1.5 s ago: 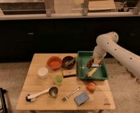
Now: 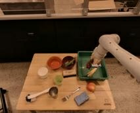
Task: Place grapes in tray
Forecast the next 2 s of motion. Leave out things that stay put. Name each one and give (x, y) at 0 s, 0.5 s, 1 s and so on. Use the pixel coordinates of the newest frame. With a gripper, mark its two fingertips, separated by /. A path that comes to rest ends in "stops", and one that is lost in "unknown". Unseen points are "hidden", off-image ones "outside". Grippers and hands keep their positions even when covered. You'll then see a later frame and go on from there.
bunch of red grapes: (93, 64) (91, 64) (90, 65) (88, 66) (87, 64)
robot's right gripper: (93, 62)/(93, 61) (91, 63)/(91, 62) (89, 64)/(89, 63) (89, 65)/(87, 63) (91, 68)/(84, 58)

